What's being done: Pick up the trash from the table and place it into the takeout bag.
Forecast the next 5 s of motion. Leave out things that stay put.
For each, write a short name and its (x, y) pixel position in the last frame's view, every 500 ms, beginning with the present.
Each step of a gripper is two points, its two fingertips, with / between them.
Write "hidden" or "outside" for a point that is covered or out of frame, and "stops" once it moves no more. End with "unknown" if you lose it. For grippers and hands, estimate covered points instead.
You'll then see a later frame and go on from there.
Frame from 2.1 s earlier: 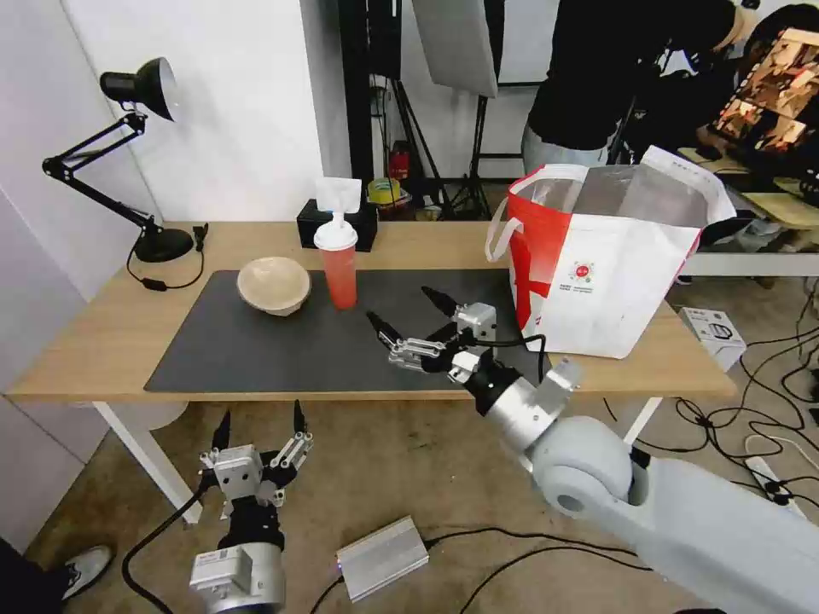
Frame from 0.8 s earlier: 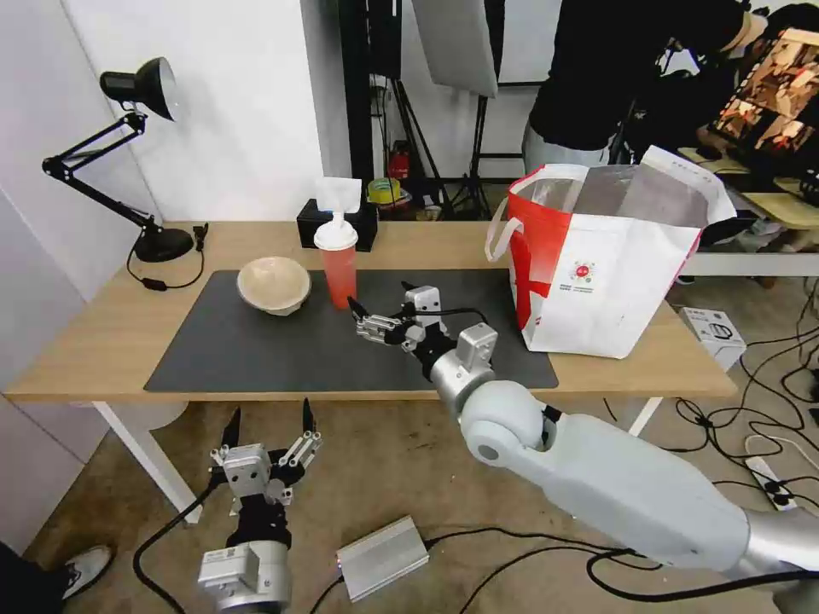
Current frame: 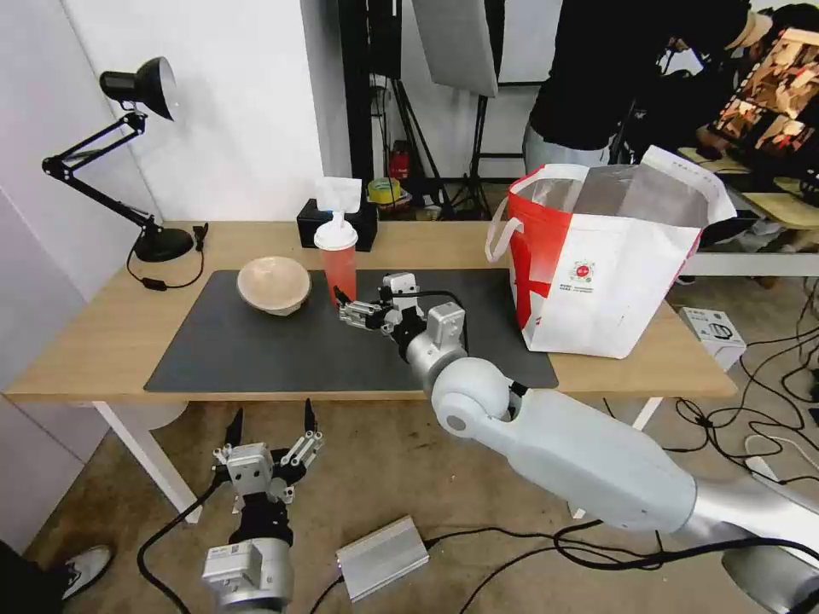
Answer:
right gripper: (334, 285)/(384, 276) (333, 280)/(377, 271) (329, 276)/(369, 269) (324, 269)/(361, 263) (318, 267)/(354, 262) (316, 263)/(349, 259) (315, 260)/(347, 257) stops

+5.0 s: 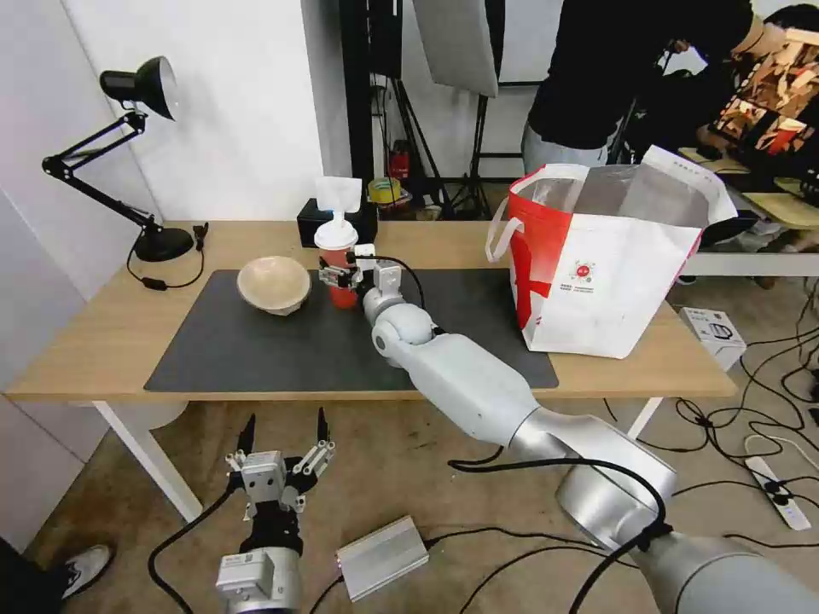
red drink cup with white lid: (338, 262) (338, 262) (331, 259) (326, 250) (334, 231) (359, 206) (387, 180) (415, 155) (458, 132) (509, 100) (563, 74)
right gripper: (320, 257)/(351, 253) (311, 257)/(346, 255) (320, 255)/(344, 253) (322, 247)/(342, 246) (330, 228)/(350, 229) (354, 205)/(375, 205) (383, 181)/(404, 180) (411, 157)/(433, 155) (452, 134)/(476, 133) (502, 102)/(529, 103) (554, 74)/(584, 78)

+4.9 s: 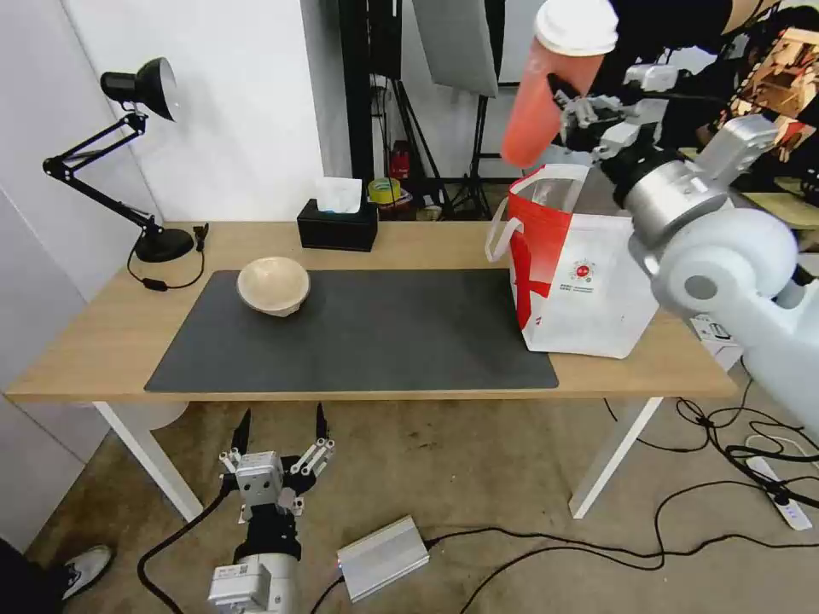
red drink cup with white lid: (557, 74) (587, 73) (607, 101) (605, 142) (602, 176) (589, 181) (577, 185) (578, 194) (585, 204) (587, 209) (591, 215)
right gripper: (548, 74)/(578, 78) (578, 72)/(608, 77) (601, 102)/(627, 105) (601, 139)/(627, 142) (598, 169)/(626, 172) (583, 172)/(620, 173) (568, 174)/(614, 175) (567, 173)/(619, 168) (576, 171)/(631, 157) (581, 177)/(636, 157) (587, 189)/(640, 163)

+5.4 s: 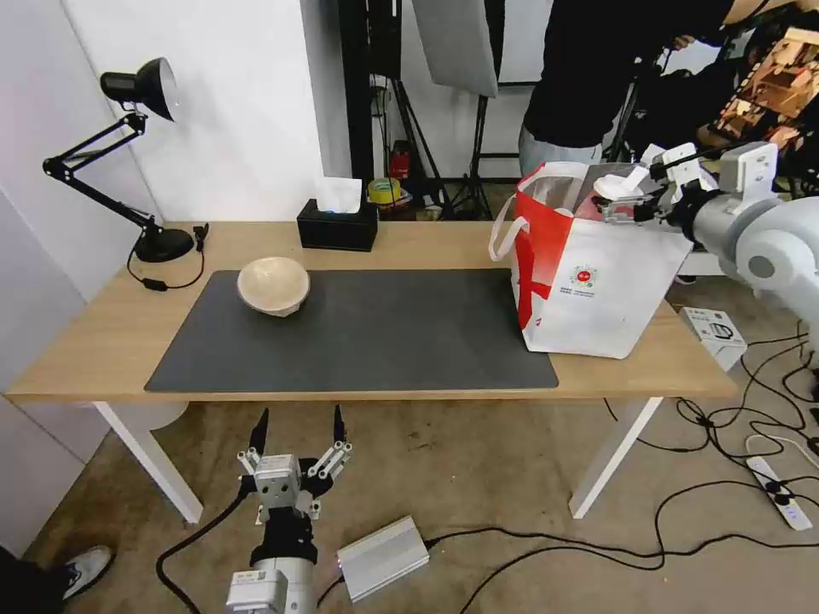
left gripper: (267, 407)/(338, 404) (271, 407)/(342, 404) (274, 407)/(344, 405) (271, 406)/(342, 404) (261, 405)/(332, 401) (251, 407)/(323, 400) stops
right gripper: (592, 200)/(644, 168) (605, 188)/(662, 151) (614, 179)/(675, 139) (613, 157)/(681, 124) (596, 138)/(672, 126) (569, 173)/(648, 176) (555, 243)/(637, 242) (548, 310)/(629, 311) (531, 358)/(609, 356) (521, 382)/(597, 379) (516, 397)/(590, 393)

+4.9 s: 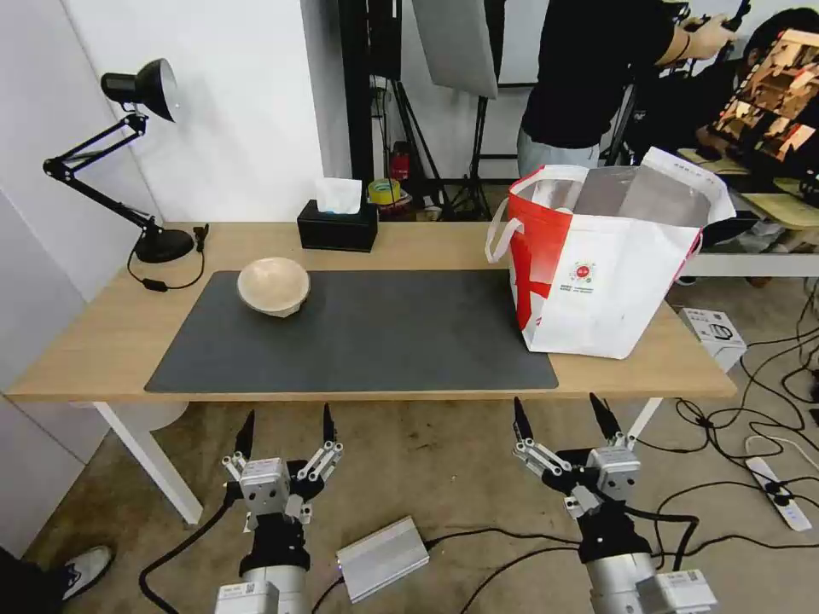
left gripper: (253, 409)/(326, 403) (252, 409)/(326, 403) (246, 403)/(320, 394) (220, 387)/(283, 362) (214, 367)/(261, 330) (215, 343)/(256, 302) (219, 324)/(259, 284) (220, 317)/(257, 283) (225, 314)/(260, 283) (233, 311)/(266, 280) (252, 310)/(287, 278)

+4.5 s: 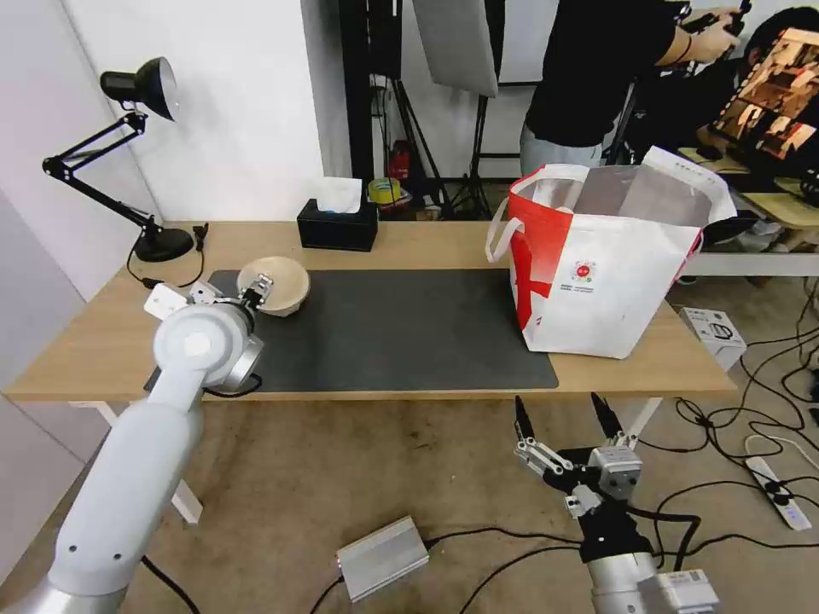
beige paper bowl: (273, 285) (273, 285) (273, 285) (273, 285) (273, 285) (273, 285) (280, 276) (287, 267) (294, 258) (322, 201) (362, 155)
left gripper: (233, 311)/(266, 280) (252, 310)/(287, 278) (261, 307)/(294, 275) (265, 304)/(296, 272) (269, 302)/(297, 271) (274, 297)/(298, 270) (279, 289)/(297, 269) (285, 281)/(296, 269) (290, 274)/(296, 269) (307, 230)/(311, 225) (342, 194)/(346, 189)

